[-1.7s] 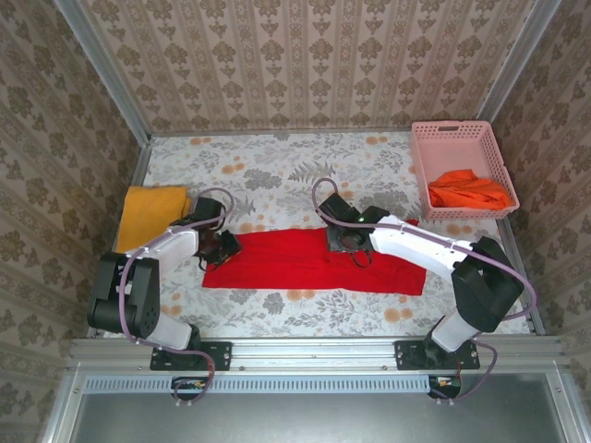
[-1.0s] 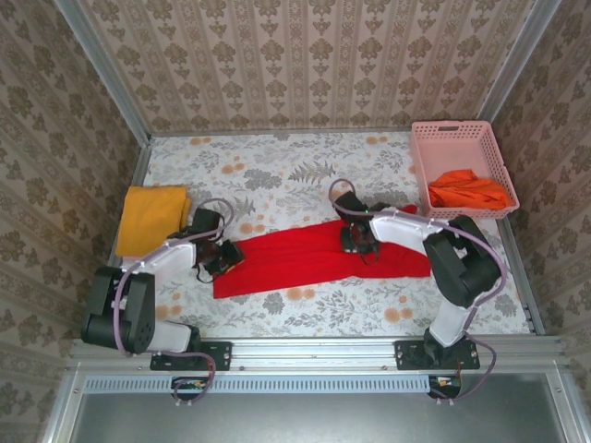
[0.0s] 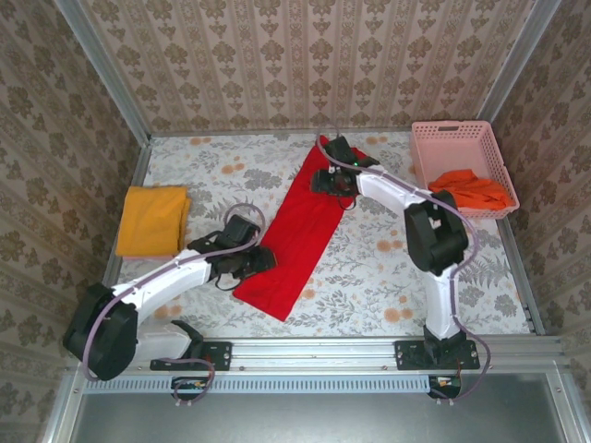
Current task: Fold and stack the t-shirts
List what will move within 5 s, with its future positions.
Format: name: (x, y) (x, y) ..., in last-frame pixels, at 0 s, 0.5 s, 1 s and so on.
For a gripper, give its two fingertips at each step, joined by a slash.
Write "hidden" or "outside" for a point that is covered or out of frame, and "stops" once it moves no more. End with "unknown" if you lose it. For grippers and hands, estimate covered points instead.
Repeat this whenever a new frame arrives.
red t-shirt: (305, 227) (307, 225) (308, 221) (308, 220) (308, 220) (308, 220) (309, 220) (312, 220) (313, 214) (313, 204) (313, 200)
robot's left gripper: (258, 268)/(271, 263) (252, 282)/(262, 279) (282, 286)/(291, 284) (242, 252)/(267, 245) (213, 235)/(240, 227) (218, 235)/(243, 229) (218, 238)/(243, 231) (224, 234)/(250, 234) (229, 229)/(254, 249) (232, 232)/(255, 254) (232, 233)/(255, 254)
robot's right gripper: (317, 186)/(334, 188) (327, 204)/(335, 206) (318, 187)/(327, 189) (327, 194)/(351, 187) (311, 273)/(322, 248) (301, 317)/(303, 291) (300, 300)/(301, 296) (313, 304)/(313, 304) (321, 255)/(321, 255) (314, 226)/(314, 226) (311, 208)/(311, 208)

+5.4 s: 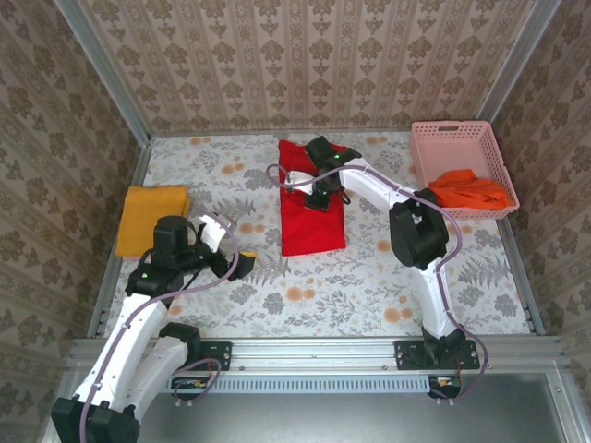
red t-shirt: (312, 197) (313, 196) (313, 195) (313, 195) (315, 199) (320, 211) (325, 223) (329, 231) (332, 234) (336, 239) (340, 241)
robot's left gripper: (232, 233)/(255, 254) (232, 233)/(255, 254) (232, 231)/(256, 248) (230, 233)/(254, 251) (229, 234)/(253, 251) (224, 233)/(250, 245) (245, 236)/(265, 231) (286, 206)/(296, 202) (300, 214)/(300, 214) (305, 233)/(305, 233) (307, 239)/(307, 239)
robot's right gripper: (309, 204)/(309, 204) (314, 203)/(315, 200) (318, 208)/(328, 185) (310, 253)/(310, 232) (311, 249)/(311, 237) (315, 241)/(315, 241) (322, 270)/(322, 269) (329, 278)/(329, 277) (331, 280)/(331, 279) (336, 283)/(336, 283) (334, 236)/(334, 236)

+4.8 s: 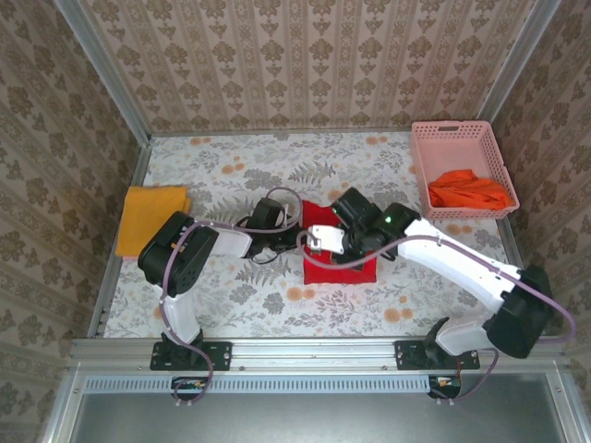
red t-shirt: (340, 243) (340, 238) (340, 236) (339, 233) (339, 232) (339, 232) (339, 232) (331, 233) (325, 234) stops
robot's left gripper: (307, 239)/(307, 239) (307, 239)/(307, 239) (307, 239)/(307, 239) (307, 239)/(307, 239) (304, 238)/(309, 235) (280, 226)/(302, 219) (297, 226)/(311, 222) (304, 227)/(315, 223) (287, 230)/(307, 225) (293, 240)/(309, 236) (285, 236)/(304, 233)
robot's right gripper: (333, 256)/(333, 256) (332, 215)/(332, 214) (328, 208)/(328, 207) (328, 204)/(329, 198) (334, 197)/(353, 175) (360, 214)/(388, 218) (359, 225)/(375, 231) (338, 229)/(349, 232) (337, 229)/(343, 231) (336, 227)/(340, 228) (335, 226)/(338, 228)

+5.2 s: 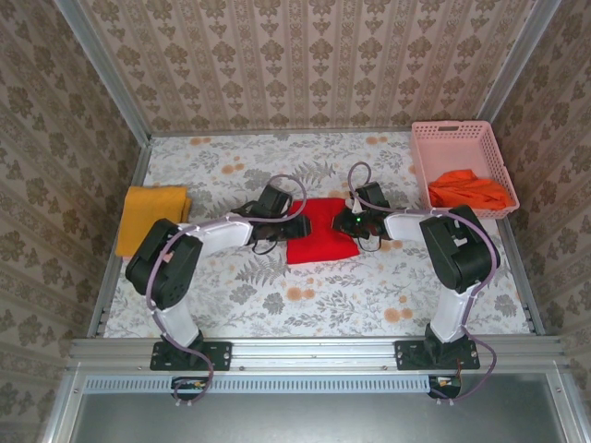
red t-shirt: (321, 231) (321, 231) (322, 231) (318, 231) (289, 229) (236, 221) (190, 211) (168, 204) (161, 209) (158, 213) (155, 215)
robot's left gripper: (288, 232)/(307, 229) (284, 235)/(304, 232) (293, 233)/(309, 231) (307, 231)/(308, 231) (276, 229)/(278, 229) (215, 213)/(217, 214) (178, 203)/(180, 204) (156, 193)/(158, 194) (145, 197)/(147, 197) (137, 207)/(139, 208) (106, 201)/(143, 201)
robot's right gripper: (334, 226)/(338, 227) (334, 226)/(337, 227) (334, 226)/(337, 227) (333, 226)/(338, 227) (322, 227)/(348, 224) (293, 242)/(315, 221) (288, 242)/(310, 220) stops

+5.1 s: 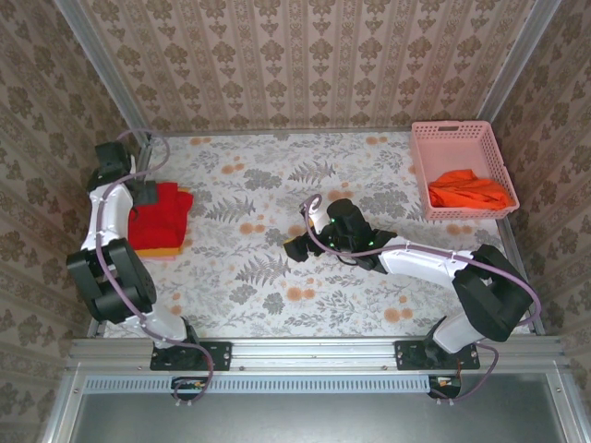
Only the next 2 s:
robot's left gripper: (109, 199)/(145, 196) (130, 216)/(159, 201) (148, 192)/(182, 184) (193, 227)/(225, 231) (184, 217)/(215, 218)
robot's right gripper: (285, 242)/(307, 222) (286, 242)/(308, 223) (335, 202)/(365, 191) (413, 217)/(447, 221) (399, 208)/(430, 210)

